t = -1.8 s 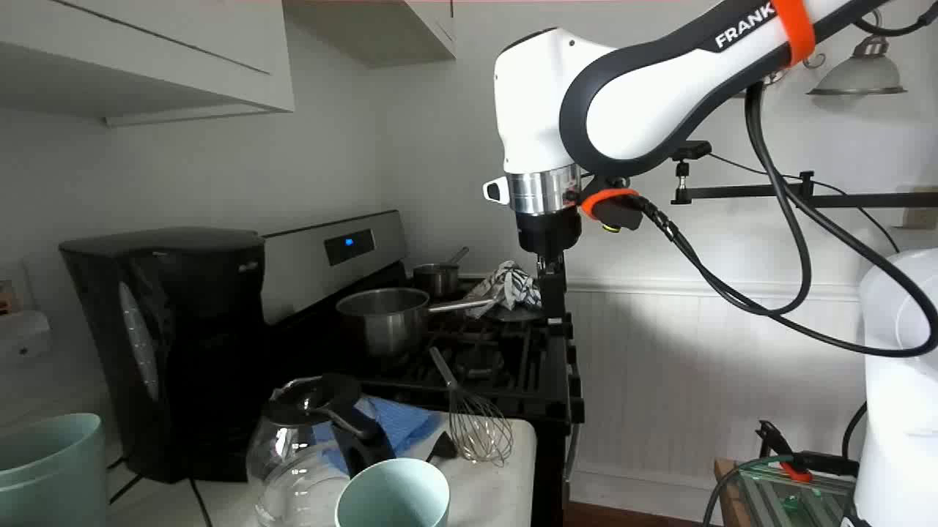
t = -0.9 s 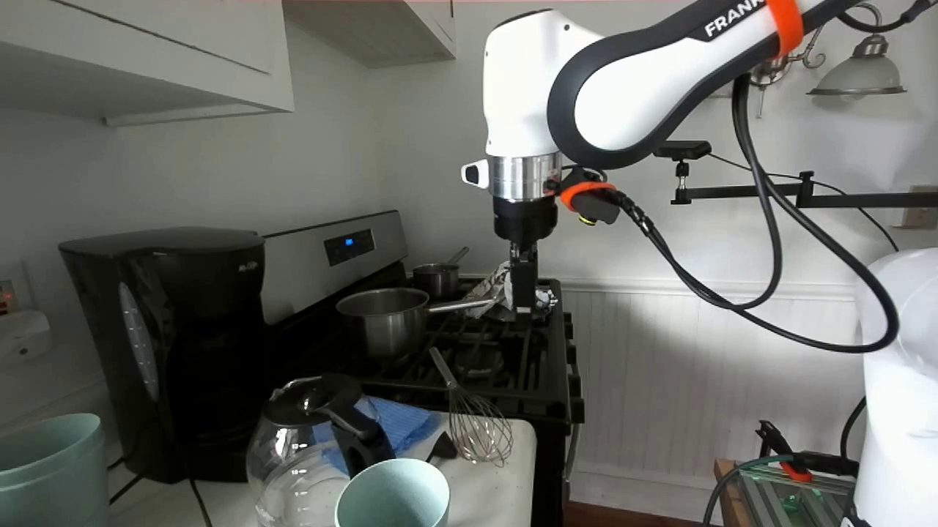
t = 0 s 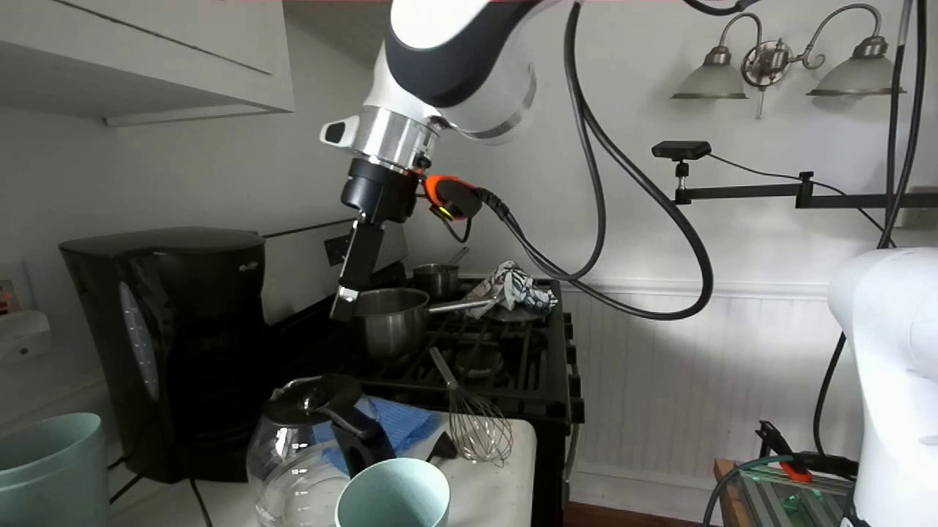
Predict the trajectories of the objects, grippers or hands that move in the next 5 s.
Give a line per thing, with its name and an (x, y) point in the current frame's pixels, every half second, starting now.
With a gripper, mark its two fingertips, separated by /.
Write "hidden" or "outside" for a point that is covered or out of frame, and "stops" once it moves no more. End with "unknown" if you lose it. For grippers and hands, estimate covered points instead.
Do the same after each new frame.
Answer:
gripper: (347, 298)/(344, 319) (325, 318)/(327, 332) (329, 344)/(335, 357) (318, 367)/(330, 377) (299, 377)/(313, 386) (291, 384)/(305, 394) (294, 387)/(309, 397) (291, 385)/(306, 396) (292, 387)/(308, 398) (300, 401)/(316, 409) (317, 389)/(331, 387)

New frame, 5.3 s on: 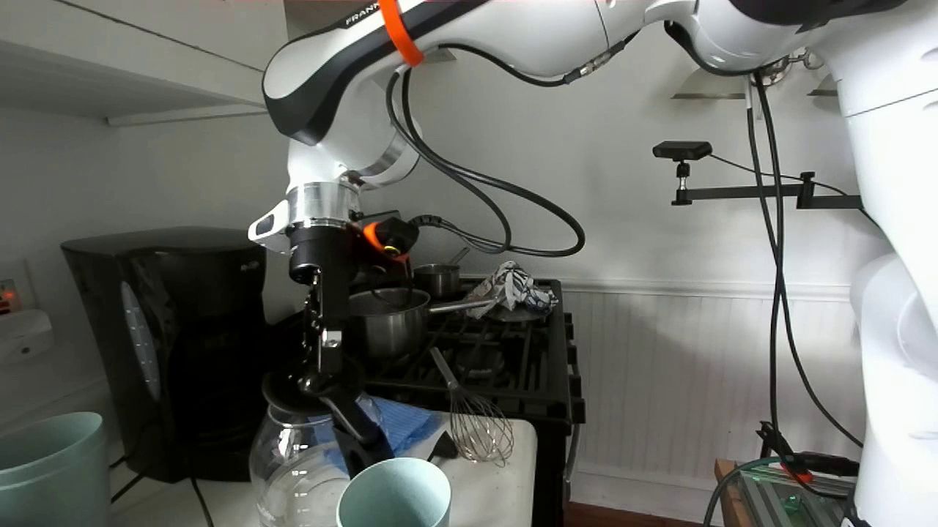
black hinged carafe lid: (315, 386) (316, 376) (324, 364) (343, 361) (360, 364) (368, 367) (380, 371) (385, 372) (392, 367) (401, 361) (399, 353)
gripper: (322, 383)/(334, 376) (315, 370)/(318, 358) (331, 344)/(339, 325) (361, 344)/(377, 315) (374, 358)/(392, 328) (366, 358)/(373, 335) (387, 352)/(394, 331) (408, 357)/(420, 332) (438, 356)/(444, 330) (418, 351)/(412, 326) (413, 337)/(393, 315)

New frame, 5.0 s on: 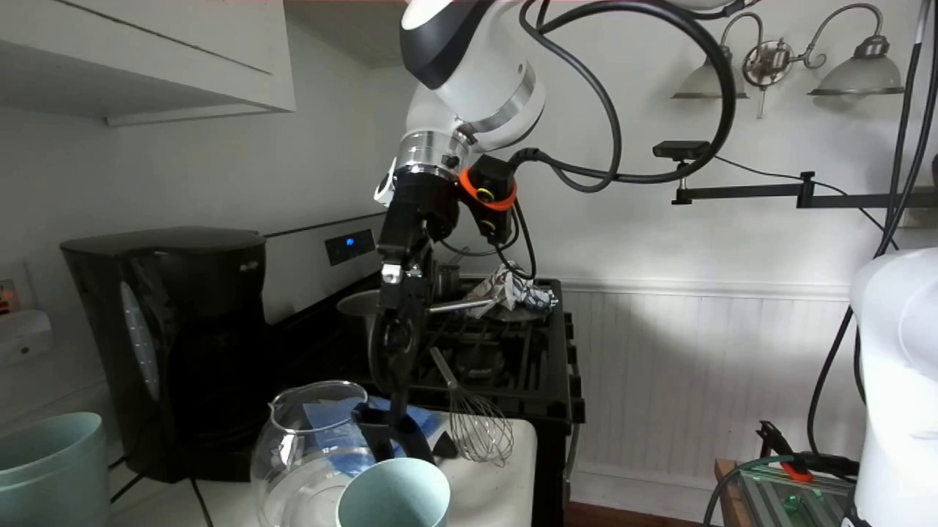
glass coffee carafe: (330, 465) (334, 464) (349, 464) (346, 465) (330, 467) stops
black hinged carafe lid: (399, 353) (404, 357) (426, 365) (430, 367) (405, 360) stops
gripper: (413, 337)/(393, 315) (423, 343)/(402, 322) (433, 343)/(431, 330) (428, 342)/(433, 328) (402, 327)/(399, 298) (404, 322)/(400, 291) (436, 321)/(438, 294) (470, 339)/(481, 311) (488, 381)/(499, 355) (475, 438)/(472, 429) (451, 471)/(430, 463)

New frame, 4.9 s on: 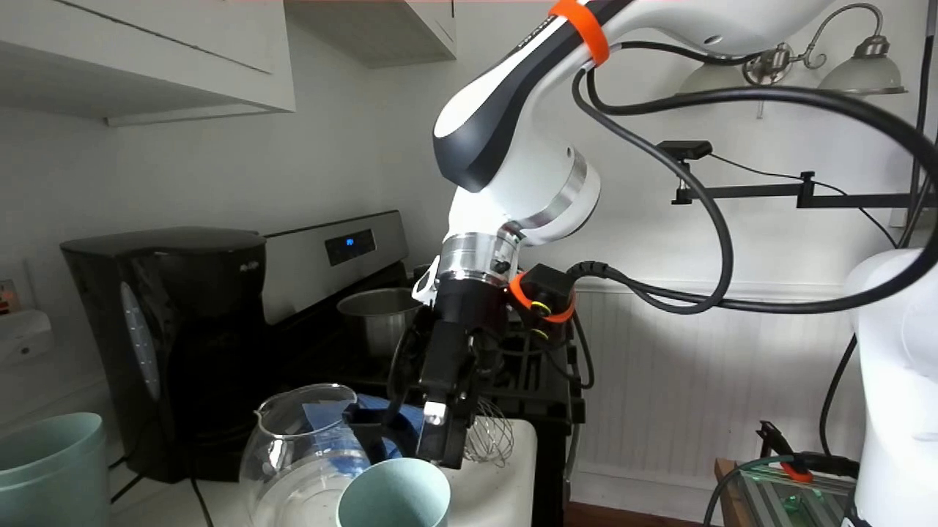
mint green plastic cup: (393, 515) (393, 515) (393, 515) (393, 515) (411, 508) (465, 496) (520, 461) (537, 419) (540, 374) (535, 331) (506, 304)
gripper: (454, 468)/(436, 461) (439, 487)/(404, 481) (434, 511)/(410, 510) (419, 510)/(415, 510) (424, 503)/(423, 503) (473, 474)/(473, 475) (520, 421)/(520, 422) (527, 388)/(528, 389) (538, 363)/(539, 365) (531, 302)/(532, 303) (499, 274)/(499, 275)

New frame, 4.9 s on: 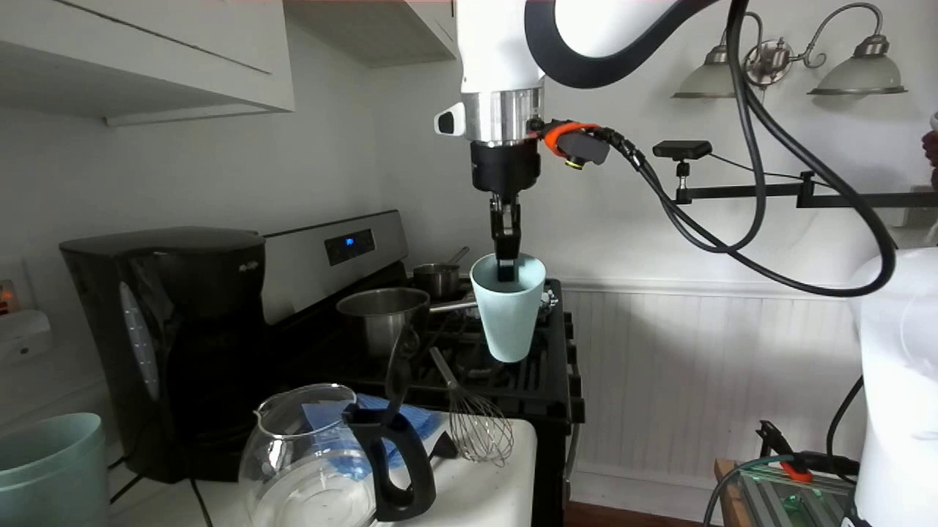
mint green plastic cup: (509, 305) (498, 302) (461, 288) (409, 280) (371, 281) (355, 292) (339, 295) (324, 291) (321, 291) (313, 291) (300, 290)
gripper: (506, 277)/(506, 279) (497, 275)/(497, 277) (464, 261)/(464, 263) (413, 252)/(413, 254) (381, 252)/(380, 253) (370, 260)/(369, 263) (351, 267)/(350, 270) (334, 263)/(333, 266) (334, 263)/(333, 266) (325, 259)/(324, 261) (311, 253)/(310, 256)

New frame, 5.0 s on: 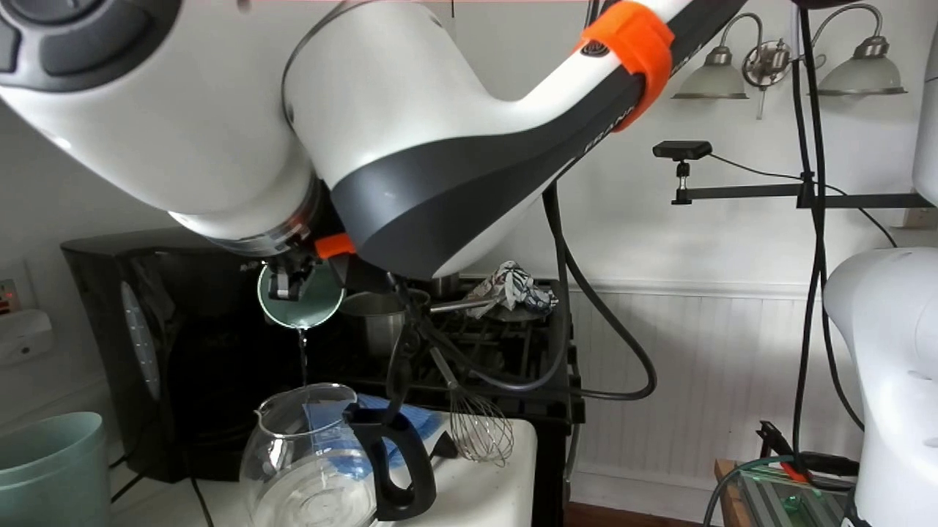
mint green plastic cup: (300, 290) (301, 290) (303, 287) (300, 290) (310, 287) (310, 273) (271, 256) (232, 267) (250, 327) (298, 385) (320, 456)
gripper: (311, 253)/(310, 256) (310, 253)/(309, 256) (314, 253)/(313, 256) (312, 263)/(310, 266) (328, 258)/(327, 260) (337, 250)/(335, 251) (297, 221)/(296, 222) (258, 230)/(256, 230) (272, 277)/(271, 278) (310, 330)/(310, 331) (312, 388)/(313, 390)

